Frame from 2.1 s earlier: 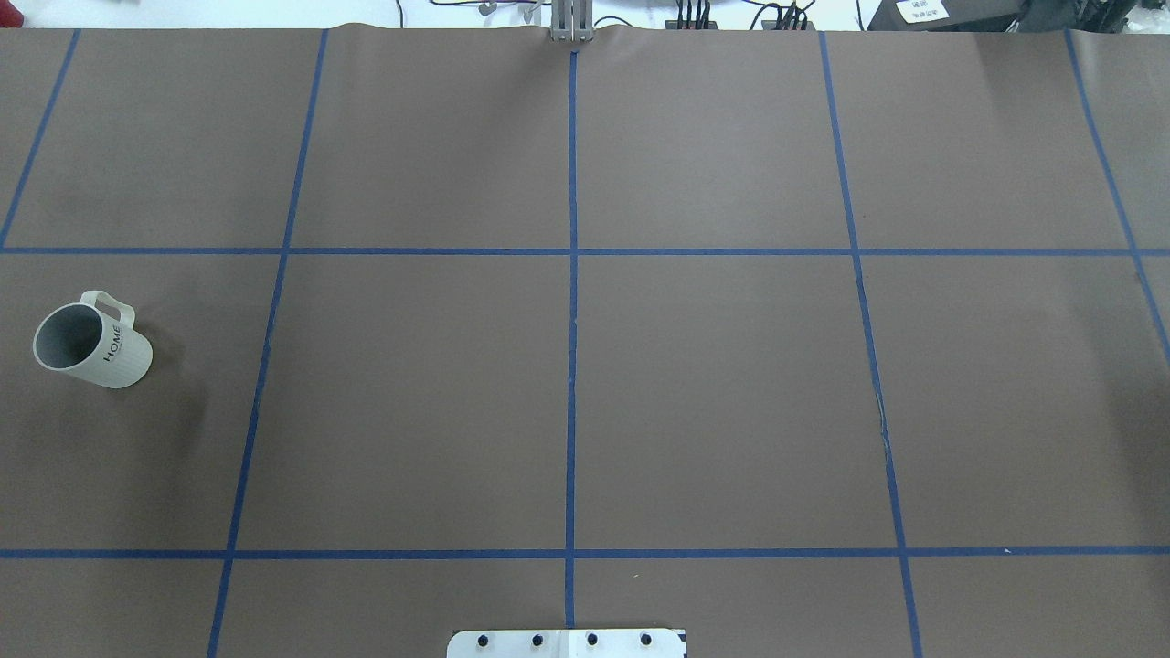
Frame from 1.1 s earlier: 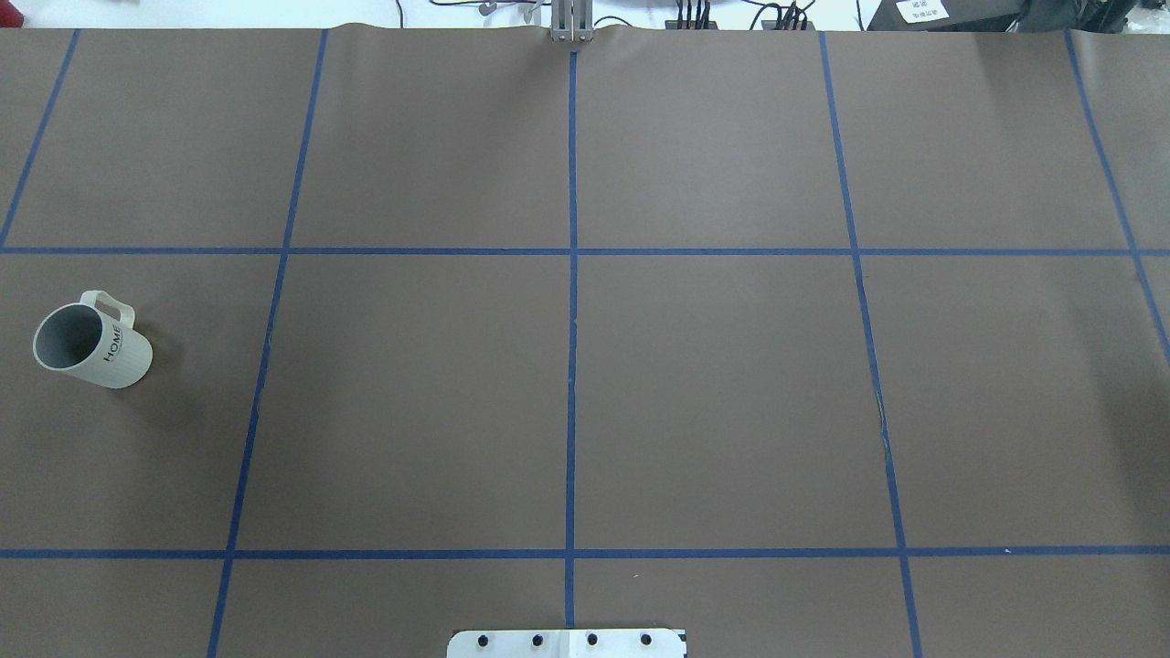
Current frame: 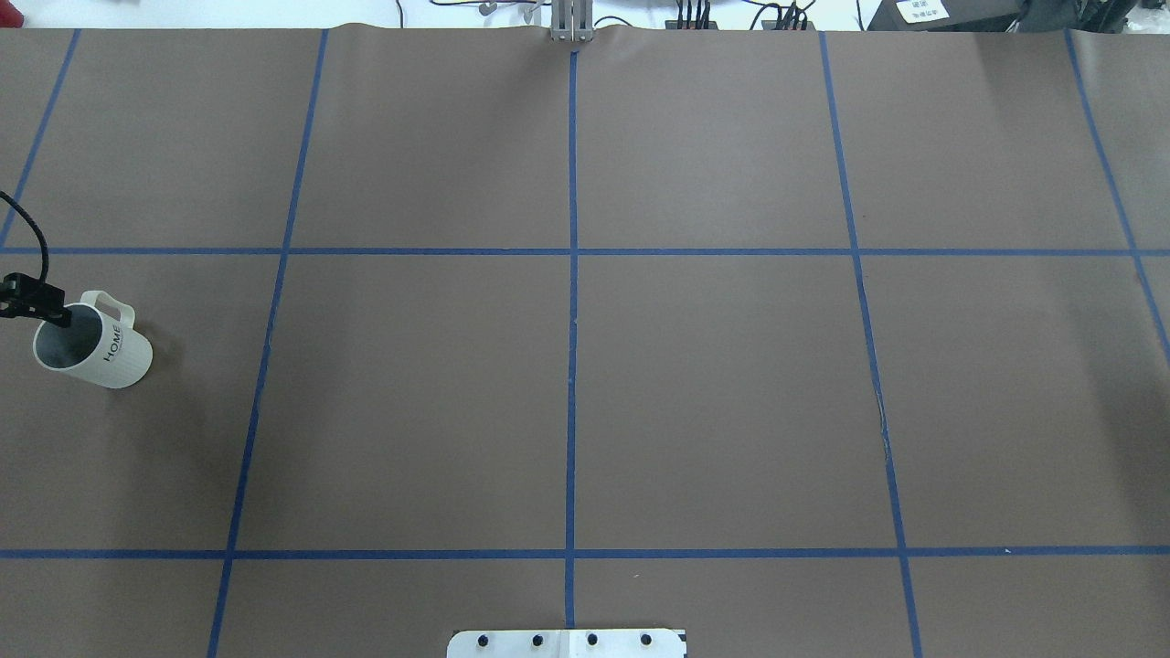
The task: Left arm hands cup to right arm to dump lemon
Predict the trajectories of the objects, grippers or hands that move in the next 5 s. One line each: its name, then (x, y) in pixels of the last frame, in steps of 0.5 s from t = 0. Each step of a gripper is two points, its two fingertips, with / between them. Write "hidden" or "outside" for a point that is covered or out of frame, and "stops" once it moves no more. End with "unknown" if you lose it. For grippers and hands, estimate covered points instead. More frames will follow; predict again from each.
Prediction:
white mug: (93, 342) (98, 343) (103, 343) (126, 273) (176, 196) (227, 164) (322, 144) (415, 123) (504, 108) (573, 125) (600, 150)
robot's left gripper: outside/(68, 317) (11, 342)/(81, 337) (58, 343)/(64, 343) (80, 283)/(83, 283) (133, 193)/(136, 192) (178, 166)/(181, 165) (302, 154)/(306, 152) (402, 124)/(405, 122) (467, 116)/(470, 114) (534, 132)/(536, 130) (566, 158)/(568, 156)
robot's right gripper: outside outside outside outside (1075, 157)/(1139, 160) (855, 146)/(918, 137) (761, 147)/(822, 132) (681, 186)/(745, 159) (635, 238)/(703, 204) (606, 257)/(675, 223) (607, 257)/(675, 221)

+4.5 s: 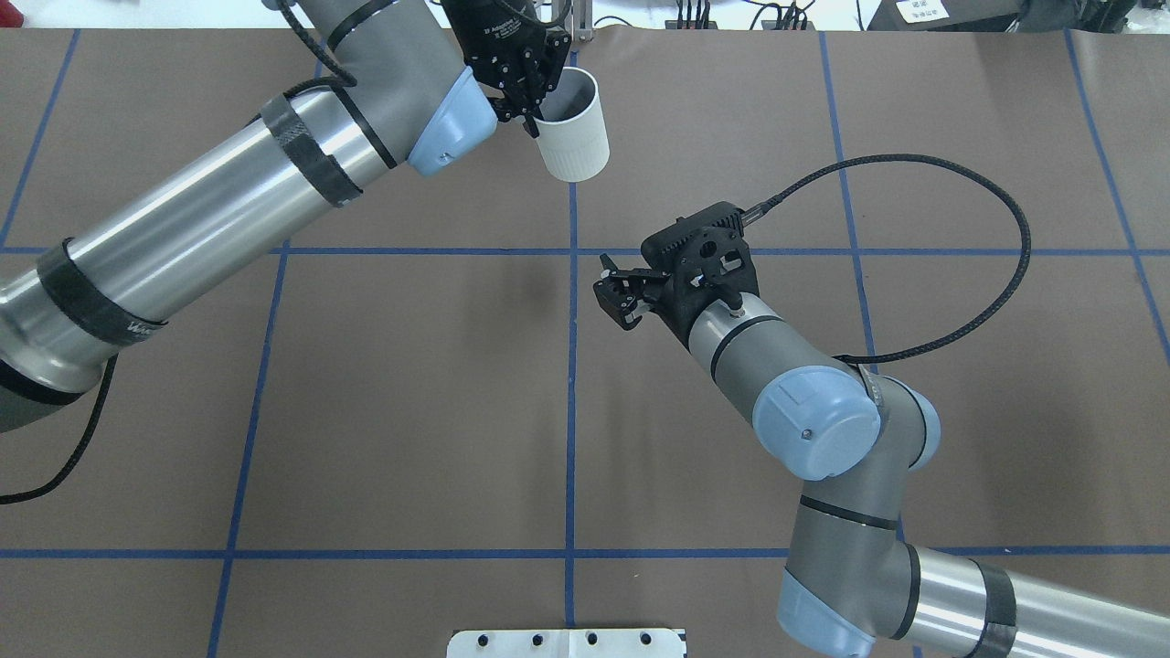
white mug: (572, 124) (599, 149) (620, 187) (630, 198) (632, 201) (637, 209) (641, 218) (636, 219) (650, 210) (722, 178) (883, 210)
robot's left gripper: (532, 131)/(535, 130) (565, 157)/(567, 155) (584, 191)/(587, 189) (593, 203)/(596, 201) (595, 206)/(598, 204) (598, 215)/(601, 213) (608, 231)/(611, 229) (605, 239)/(626, 227) (562, 214)/(634, 170) (499, 160)/(570, 119) (454, 162)/(525, 130)
robot's right gripper: (607, 257)/(676, 223) (607, 257)/(675, 221) (605, 252)/(674, 216) (601, 251)/(669, 215) (604, 248)/(672, 213) (605, 247)/(673, 212) (605, 245)/(674, 211) (603, 240)/(664, 212) (607, 236)/(669, 208) (682, 199)/(746, 174) (833, 193)/(899, 171)

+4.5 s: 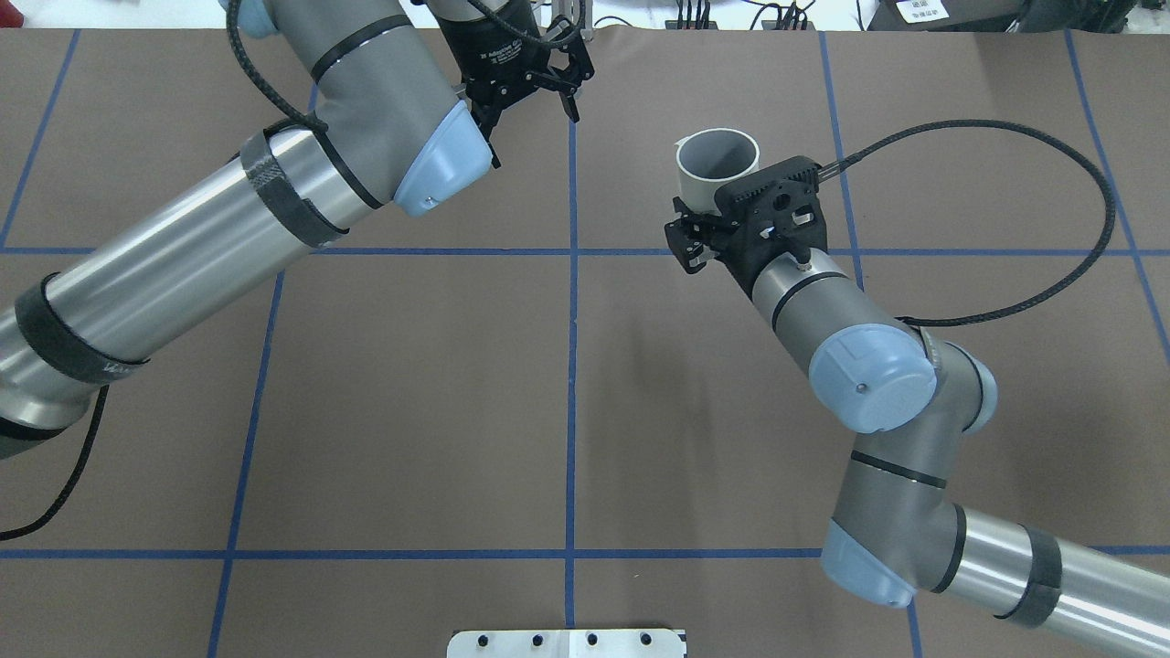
white mug: (717, 177) (877, 209) (1038, 241) (1155, 295) hidden hidden hidden hidden hidden hidden hidden
robot's left gripper: (501, 160)/(572, 119) (455, 162)/(526, 130) (444, 166)/(515, 135) (432, 173)/(504, 141) (433, 169)/(505, 137) (431, 163)/(504, 132) (428, 156)/(501, 125) (427, 149)/(501, 118) (425, 143)/(499, 112) (418, 133)/(493, 102) (417, 129)/(492, 98)
robot's right gripper: (678, 200)/(742, 175) (828, 192)/(894, 170) (986, 245)/(1053, 222) (1137, 304)/outside outside outside outside outside outside outside outside

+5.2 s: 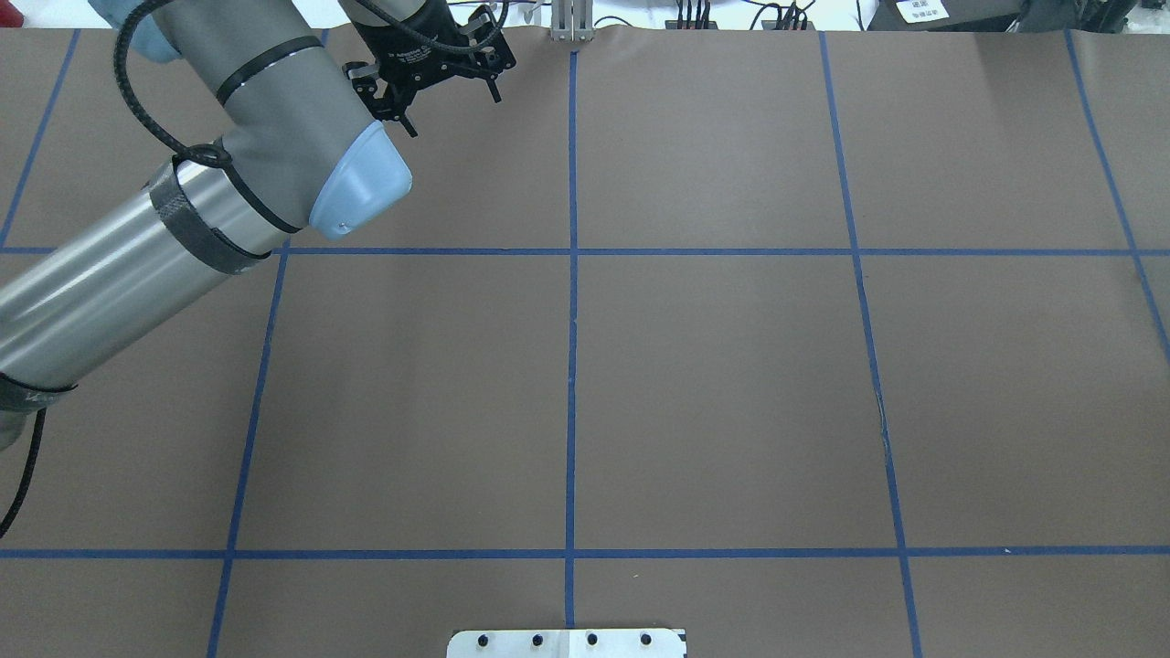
white mug: hidden hidden hidden hidden hidden hidden hidden hidden hidden (1097, 37) (978, 57)
robot's right gripper: outside outside outside outside outside outside outside outside outside (1095, 38)/(1156, 32) (924, 47)/(1000, 21)

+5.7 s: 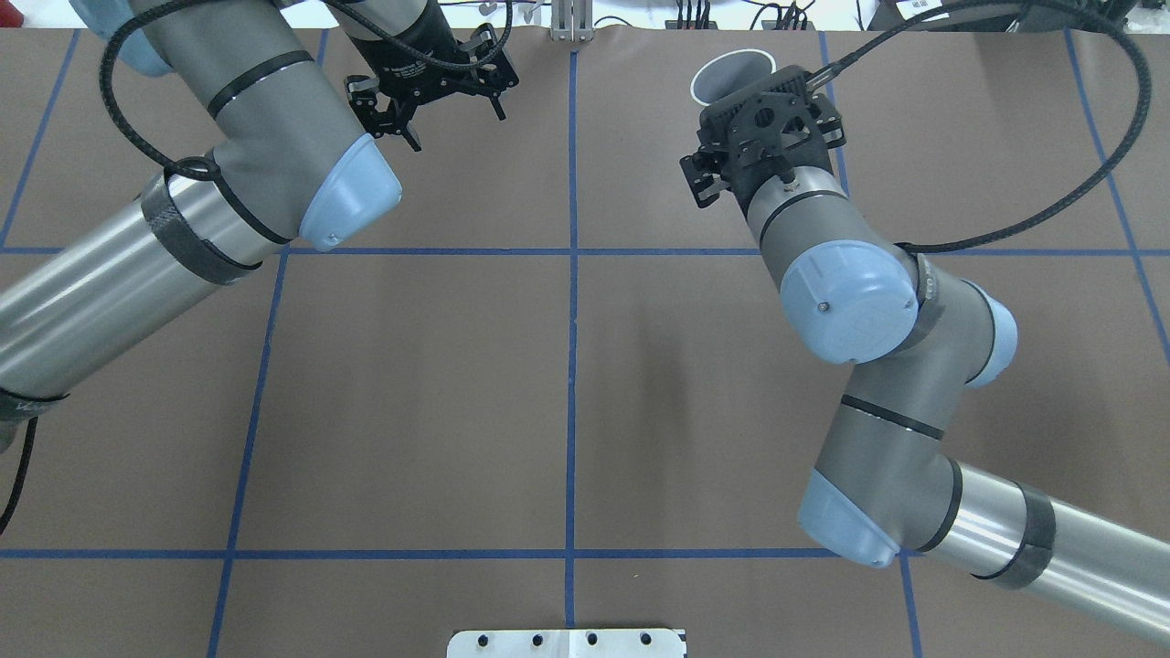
white mug: (740, 97) (674, 122) (656, 130) (651, 135) (643, 144) (642, 146) (642, 146) (642, 146) (636, 138) (587, 93) (538, 49)
robot's left gripper: (420, 142)/(496, 114) (446, 156)/(523, 118) (510, 168)/(585, 113) (549, 166)/(623, 109) (554, 159)/(626, 103) (570, 168)/(632, 121) (585, 172)/(631, 137) (600, 173)/(623, 156) (606, 168)/(614, 163) (603, 160)/(609, 156) (546, 84)/(550, 81)
robot's right gripper: (708, 132)/(777, 98) (644, 157)/(711, 123) (623, 164)/(690, 131) (621, 167)/(688, 133) (616, 174)/(683, 141) (614, 175)/(682, 142) (613, 174)/(681, 141) (613, 173)/(681, 141) stops

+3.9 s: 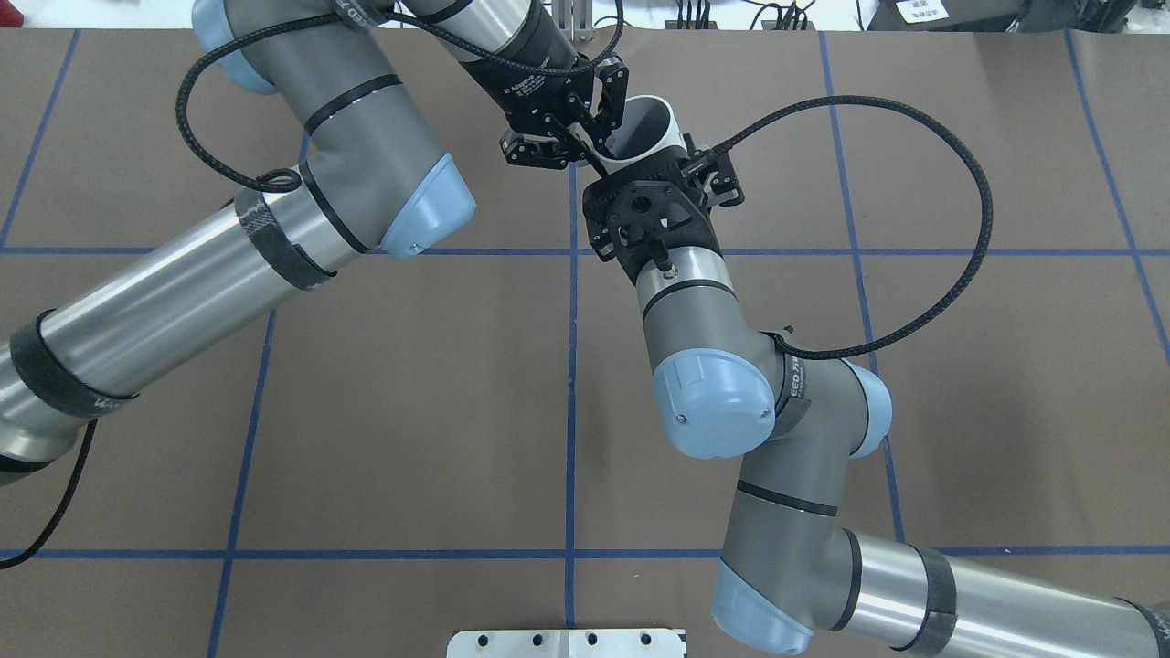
white mug: (643, 144) (594, 100) (545, 55) (496, 11) (389, 4) (254, 44) (139, 151) (70, 242) (78, 294) (89, 325) (95, 342)
robot's left gripper: (603, 171)/(617, 161) (605, 164)/(611, 160) (559, 100)/(564, 97) (457, 3)/(460, 0) outside (205, 13)/(210, 13) (103, 143)/(108, 143) (33, 240)/(37, 239) (43, 293)/(47, 293) (54, 325)/(59, 325) (32, 332)/(77, 331)
robot's right gripper: (613, 173)/(682, 140) (612, 178)/(688, 141) (613, 179)/(690, 142) (613, 163)/(691, 125) (702, 74)/(778, 43) (874, 38)/(951, 20) (1012, 73)/(1092, 53) (1105, 147)/outside (1148, 200)/outside (1161, 225)/outside (1168, 234)/outside

